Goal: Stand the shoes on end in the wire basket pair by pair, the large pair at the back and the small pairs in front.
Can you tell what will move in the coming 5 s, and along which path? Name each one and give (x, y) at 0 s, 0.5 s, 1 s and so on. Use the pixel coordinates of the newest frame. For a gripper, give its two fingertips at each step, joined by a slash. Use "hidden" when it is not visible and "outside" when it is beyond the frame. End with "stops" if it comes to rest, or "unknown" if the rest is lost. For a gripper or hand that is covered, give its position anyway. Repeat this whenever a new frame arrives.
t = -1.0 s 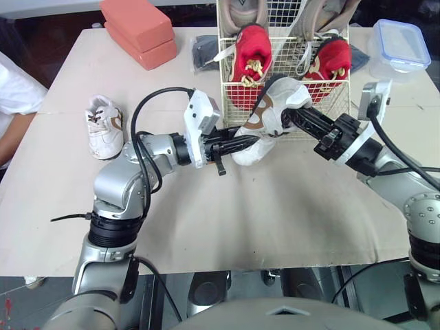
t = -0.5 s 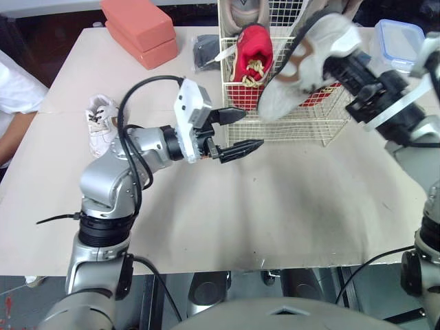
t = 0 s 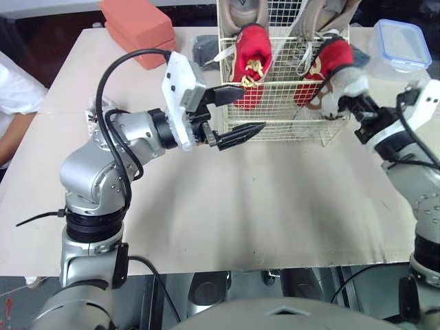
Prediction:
small white sneaker with brown trim: (105, 128) (105, 128) (105, 128) (105, 128) (104, 128) (100, 129) (104, 109) (130, 55) (179, 15) (219, 39) (229, 57)
left gripper: (266, 124)/(245, 91) (252, 123)/(231, 91) (194, 113)/(169, 92) (105, 96)/(74, 94) (100, 105)/(74, 104) (93, 115)/(78, 117) (94, 99)/(89, 101) (111, 37)/(103, 38) (142, 0)/(133, 0) (192, 16)/(182, 17) (214, 46)/(200, 46)
right gripper: (340, 102)/(345, 96) (343, 101)/(373, 99) (321, 132)/(353, 116) (283, 185)/(302, 142) (277, 183)/(295, 141) (273, 182)/(290, 139) (270, 172)/(290, 131) (267, 150)/(290, 110) (266, 128)/(292, 91) (271, 116)/(299, 85) (269, 106)/(296, 81)

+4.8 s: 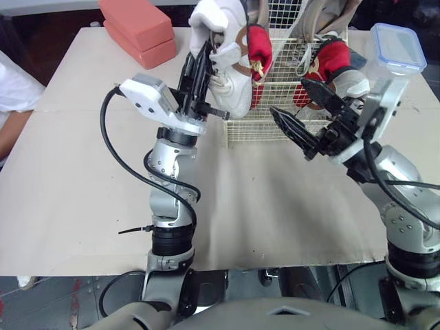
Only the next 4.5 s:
small white sneaker with brown trim: (225, 55) (233, 61) (241, 66) (245, 73) (243, 75) (239, 79) (223, 69) (226, 76) (235, 89) (243, 102)
left gripper: (209, 41)/(199, 43) (221, 55)/(202, 50) (234, 70)/(206, 58) (245, 81)/(214, 59) (242, 83)/(220, 63) (228, 82)/(217, 71) (204, 69)/(196, 65) (209, 78)/(197, 74) (221, 93)/(205, 87) (232, 109)/(213, 100)
right gripper: (269, 107)/(300, 78) (268, 105)/(290, 85) (266, 102)/(280, 91) (265, 103)/(273, 96) (264, 105)/(271, 98) (260, 113)/(270, 99) (281, 120)/(308, 91) (292, 127)/(323, 95) (298, 136)/(330, 102) (304, 144)/(338, 109)

